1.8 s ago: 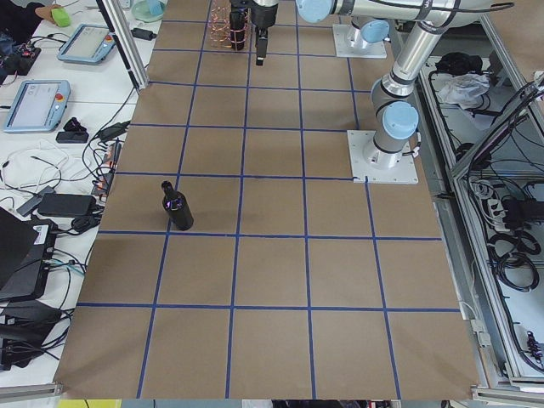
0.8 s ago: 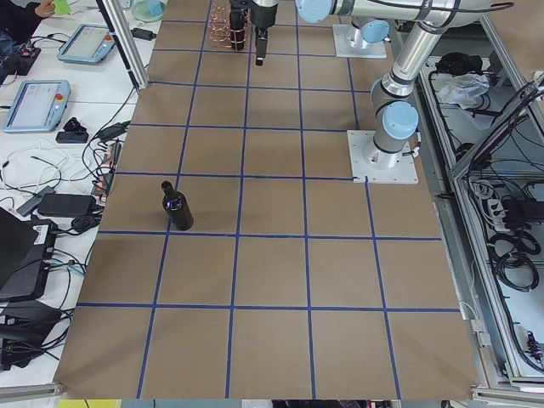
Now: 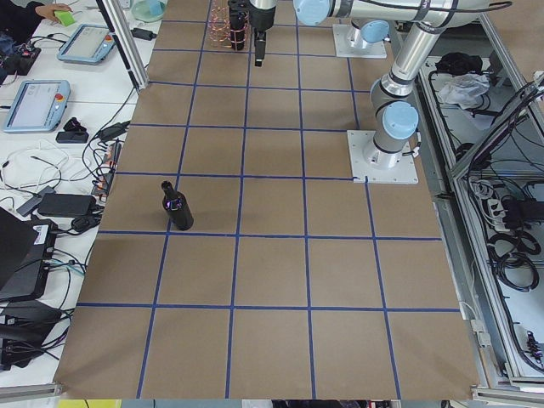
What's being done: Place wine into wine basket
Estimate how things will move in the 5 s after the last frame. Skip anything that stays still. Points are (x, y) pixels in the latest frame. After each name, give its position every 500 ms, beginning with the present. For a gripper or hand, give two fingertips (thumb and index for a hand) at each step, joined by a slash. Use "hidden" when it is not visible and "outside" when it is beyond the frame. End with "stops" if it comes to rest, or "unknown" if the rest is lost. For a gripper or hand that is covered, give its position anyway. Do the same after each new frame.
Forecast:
dark wine bottle: (177, 208) (177, 208) (177, 208) (177, 208) (177, 208) (177, 208) (177, 208) (177, 208) (177, 208) (177, 208) (185, 187)
human hand: (59, 20)/(71, 9) (56, 20)/(66, 9) (53, 20)/(62, 9) (50, 20)/(59, 8) (50, 17)/(61, 8) (50, 17)/(61, 7) (51, 17)/(62, 5) (51, 17)/(62, 5) (51, 17)/(64, 8) (52, 17)/(65, 11) (52, 17)/(65, 12)
robot's left gripper: (258, 66)/(257, 48) (258, 67)/(257, 49) (246, 80)/(245, 61) (214, 107)/(214, 84) (188, 152)/(192, 128) (173, 183)/(178, 158) (167, 194)/(172, 169) (164, 200)/(169, 175) (164, 201)/(169, 179) (166, 197)/(168, 186) (166, 193)/(169, 184)

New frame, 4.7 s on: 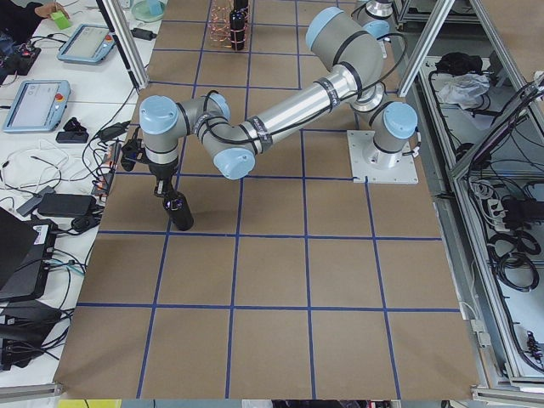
dark wine bottle: (177, 208) (191, 173) (206, 137) (222, 107) (243, 98) (253, 97) (256, 100) stops
robot's left gripper: (166, 196)/(168, 187) (167, 181)/(170, 173) (184, 125)/(185, 117) (218, 84)/(218, 77) (245, 73)/(243, 67) (250, 79)/(249, 73) (253, 82)/(252, 76) (253, 83)/(253, 77) (253, 82)/(251, 68) (243, 69)/(241, 52) (233, 90)/(232, 72)
robot's right gripper: outside outside outside outside outside outside outside outside outside outside (257, 16)/(262, 4)

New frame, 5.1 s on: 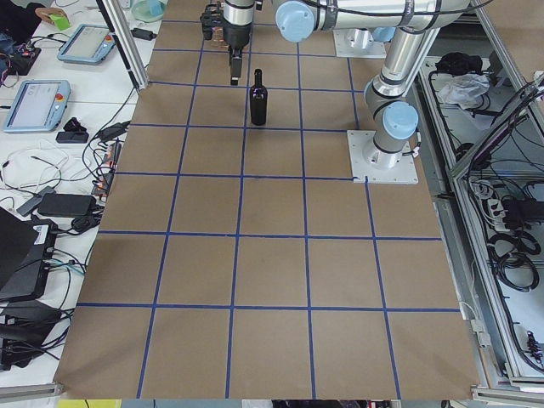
dark wine bottle: (258, 102) (258, 102) (258, 102) (258, 102) (258, 102) (258, 102) (258, 102) (258, 103) (258, 104) (256, 82) (254, 59)
robot's left gripper: (233, 95)/(231, 77) (233, 100)/(232, 81) (233, 101)/(232, 83) (237, 102)/(235, 84) stops
robot's right gripper: (258, 26)/(263, 13) (261, 60)/(269, 48) (261, 77)/(269, 64) (258, 83)/(265, 70) (256, 84)/(262, 73) (254, 83)/(259, 72) (254, 83)/(259, 74) (256, 84)/(259, 76) (257, 84)/(260, 79) (253, 70)/(255, 67) (250, 27)/(252, 22)

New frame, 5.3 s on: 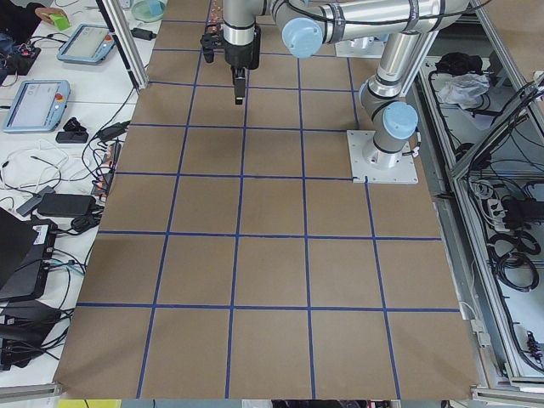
dark wine bottle: (252, 48) hidden hidden hidden hidden (238, 9) (238, 9) (238, 10) (238, 14) (238, 17) (238, 19)
robot's left gripper: (239, 99)/(236, 80) (245, 72)/(242, 53) (254, 66)/(253, 48) (255, 65)/(254, 48) (256, 65)/(255, 47) (260, 64)/(258, 46) (264, 63)/(264, 46) stops

